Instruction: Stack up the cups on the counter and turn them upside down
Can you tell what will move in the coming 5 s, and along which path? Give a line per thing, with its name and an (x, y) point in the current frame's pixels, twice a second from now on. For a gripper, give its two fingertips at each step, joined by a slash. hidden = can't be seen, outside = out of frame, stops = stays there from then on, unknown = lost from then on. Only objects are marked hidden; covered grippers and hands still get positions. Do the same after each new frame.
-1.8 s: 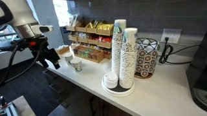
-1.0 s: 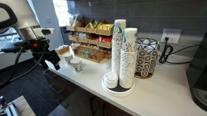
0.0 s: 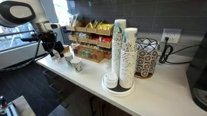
patterned paper cup: (69, 59) (69, 59) (69, 59) (69, 59) (69, 59) (69, 59) (69, 59) (69, 59) (69, 59) (69, 58) (70, 54)
gripper: (63, 57)/(54, 57) (61, 56)/(53, 54) (58, 55)/(54, 52) (58, 56)/(57, 51) (58, 57)/(57, 53) (60, 58)/(60, 53) (62, 58)/(64, 53) (64, 59)/(67, 54) (66, 58)/(67, 57) (67, 57)/(67, 57) (64, 51)/(64, 51)

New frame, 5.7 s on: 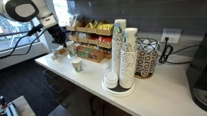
patterned paper cup: (71, 49) (71, 51) (74, 57) (76, 62) (77, 63) (77, 63) (77, 63) (76, 63) (74, 62) stops
gripper: (66, 47)/(66, 47) (66, 50)/(67, 49) (68, 51)/(69, 51) (69, 55)/(70, 54) (66, 59)/(71, 53) (67, 62)/(73, 56) (68, 64)/(74, 58) (68, 64)/(73, 58) (67, 64)/(72, 59) stops

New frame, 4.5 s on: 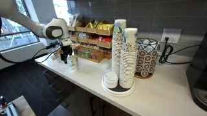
gripper: (67, 64)/(71, 59) (66, 64)/(71, 59) (67, 64)/(70, 60) (67, 64)/(70, 59) (67, 62)/(71, 56) (67, 65)/(74, 60) (68, 67)/(76, 62) (68, 68)/(77, 64) (69, 69)/(76, 66) (70, 69)/(76, 66) (73, 68)/(78, 64)

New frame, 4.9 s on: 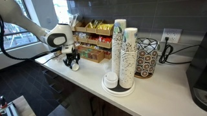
patterned paper cup: (72, 63) (70, 59) (69, 58) (70, 56) (73, 52) (76, 43) (78, 36) (79, 29) (81, 26) (83, 16) (89, 3)
patterned paper cup: (73, 64) (72, 59) (71, 57) (72, 56) (75, 51) (77, 41) (78, 35) (80, 28) (81, 24) (83, 14) (89, 1)
gripper: (71, 69)/(77, 65) (74, 63)/(78, 58) (74, 58)/(77, 53) (74, 58)/(77, 54) (79, 50)/(81, 46) (80, 41)/(81, 38) (81, 38)/(82, 36) (85, 20)/(82, 21) (85, 19)/(82, 20) (87, 8)/(84, 11) outside

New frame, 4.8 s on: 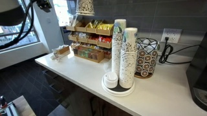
patterned paper cup: (85, 3) (95, 3) (104, 3) (109, 2) (112, 1) (116, 2) (120, 6) (121, 10) (121, 13) (120, 23) (120, 28)
patterned paper cup: (85, 1) (95, 1) (104, 1) (109, 1) (112, 0) (116, 1) (120, 5) (121, 9) (121, 11) (120, 22) (120, 27)
gripper: outside outside outside outside outside outside outside (124, 0)/(119, 4) (124, 3)/(119, 6) (124, 3)/(116, 7) (126, 4)/(117, 9)

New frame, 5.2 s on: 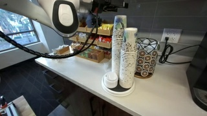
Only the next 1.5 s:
gripper: (127, 7)/(117, 11) (122, 14)/(112, 17) (114, 13)/(103, 16) outside/(94, 2)

